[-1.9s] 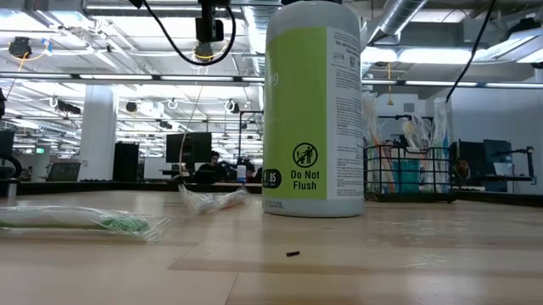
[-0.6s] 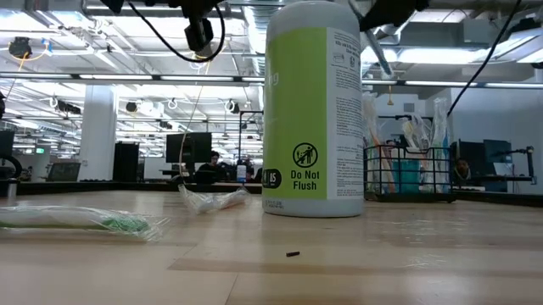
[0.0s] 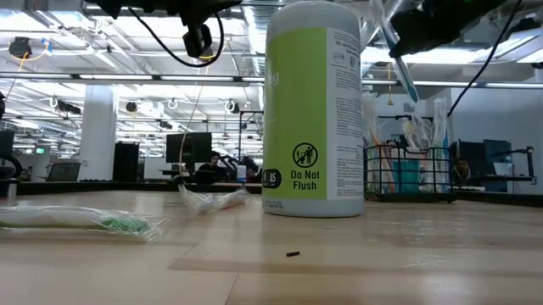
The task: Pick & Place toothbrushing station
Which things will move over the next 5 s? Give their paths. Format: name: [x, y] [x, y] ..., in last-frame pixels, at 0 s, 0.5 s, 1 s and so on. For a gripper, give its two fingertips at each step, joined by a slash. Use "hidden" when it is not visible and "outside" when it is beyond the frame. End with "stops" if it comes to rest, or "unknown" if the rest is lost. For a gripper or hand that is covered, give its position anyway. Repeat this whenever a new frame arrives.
blue toothbrush in plastic wrapper: [395, 51] [405, 57] [410, 64] [405, 68] [395, 70] [386, 72] [384, 84] [385, 101] [390, 113] [389, 124] [385, 135]
robot's left gripper: [240, 1]/outside [241, 2]/outside [242, 2]/outside [243, 3]/outside [239, 18]/[239, 11] stops
robot's right gripper: [392, 54]/[392, 54] [402, 63]/[402, 63] [409, 70]/[409, 70] [391, 67]/[391, 67] [359, 56]/[359, 56] [379, 71]/[379, 71] [384, 86]/[384, 86] [382, 101]/[382, 101] [389, 110]/[389, 110] [384, 125]/[384, 125] [381, 138]/[382, 138]

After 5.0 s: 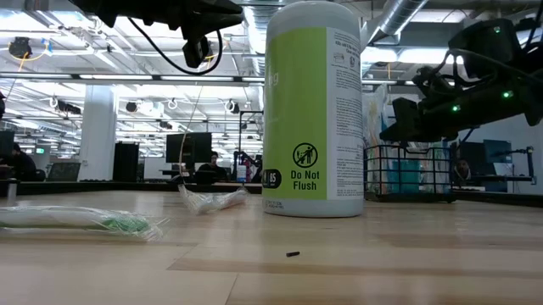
pale pink toothbrush in plastic wrapper: [214, 201] [214, 201] [214, 201] [214, 201] [214, 201] [214, 201] [214, 201] [214, 201] [213, 200] [209, 198] [196, 195]
robot's left gripper: [242, 20]/[241, 13] [241, 20]/[241, 13] [241, 20]/[241, 13] [242, 23]/[242, 16] [234, 21]/[233, 14] [180, 20]/[177, 11] [177, 76]/[176, 70] [210, 155]/[210, 153] [240, 175]/[241, 175] [237, 197]/[239, 197] [220, 196]/[223, 197]
robot's right gripper: [381, 137]/[382, 138] [380, 139]/[382, 139] [380, 131]/[386, 131] [376, 115]/[385, 117] [386, 67]/[395, 73] [402, 32]/[409, 40] [417, 14]/[424, 20] [418, 18]/[426, 23] [418, 18]/[425, 23] stops

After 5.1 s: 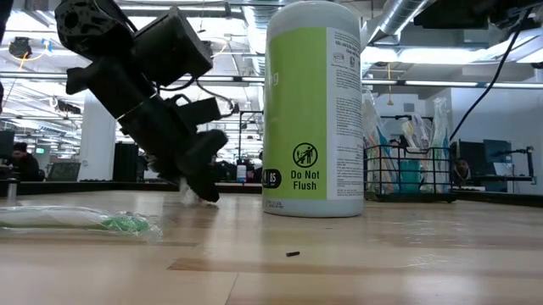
pale pink toothbrush in plastic wrapper: [193, 195] [188, 194] [188, 194] [188, 194] [187, 195] [182, 200] [187, 197] [191, 196] [192, 195] [200, 166] [213, 119]
robot's left gripper: [215, 196]/[219, 196] [222, 153]/[224, 153] [191, 170]/[188, 171] [176, 172]/[164, 175] [187, 174]/[169, 181] [185, 192]/[166, 200] [194, 186]/[176, 195] [205, 180]/[186, 190] [203, 198]/[187, 207] [206, 194]/[206, 194] [228, 88]/[228, 88]

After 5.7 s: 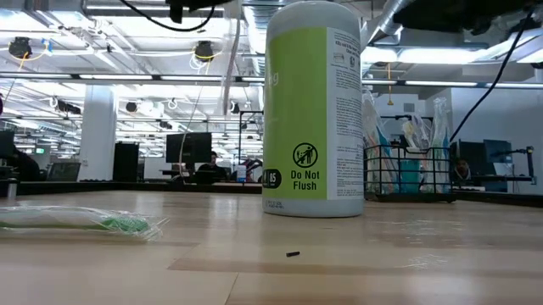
pale pink toothbrush in plastic wrapper: [231, 54] hidden hidden hidden hidden hidden [375, 62] [410, 79] [431, 96] [438, 111] [435, 117]
robot's right gripper: [396, 20]/[404, 25] [378, 8]/[384, 15] outside/[362, 2] outside/[353, 3] [342, 3]/[346, 9] [345, 5]/[345, 5] [370, 20]/[370, 20] [404, 53]/[404, 53] [430, 63]/[430, 63] [435, 76]/[435, 76] [431, 86]/[431, 86]

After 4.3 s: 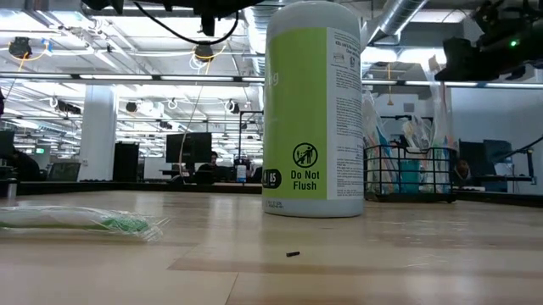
pale pink toothbrush in plastic wrapper: [440, 110] [436, 112] [434, 126] [432, 138] [431, 141] stops
robot's left gripper: outside outside outside outside outside outside outside outside outside [122, 35]/[104, 14] [73, 140]/[50, 127]
robot's right gripper: [437, 76]/[437, 76] [433, 76]/[433, 76] [430, 97]/[430, 97] [432, 113]/[432, 113] [434, 122]/[434, 122] [431, 121]/[435, 122] [426, 113]/[434, 116] [426, 86]/[438, 91] [429, 69]/[434, 78] [435, 47]/[436, 58] [434, 34]/[434, 45]

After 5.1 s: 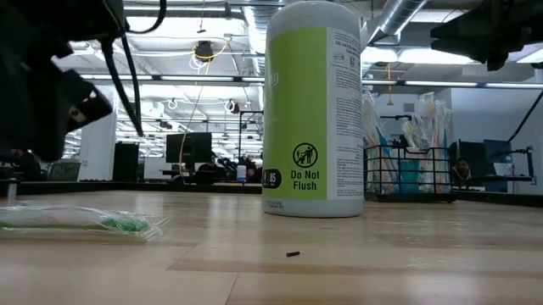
green toothbrush in plastic wrapper: [68, 220] [68, 220] [68, 220] [64, 217] [55, 210] [72, 136] [106, 30] hidden hidden hidden hidden
robot's left gripper: [63, 155]/[39, 142] [18, 199]/outside outside outside outside outside [123, 9]/[123, 9] outside outside [278, 1]/[278, 0] outside
robot's right gripper: [433, 34]/[433, 45] [423, 16]/[424, 26] [414, 23]/[416, 31] [414, 23]/[416, 30] [414, 22]/[417, 30] [414, 17]/[415, 26] [415, 13]/[414, 22] outside outside [312, 2]/outside [296, 2]/outside

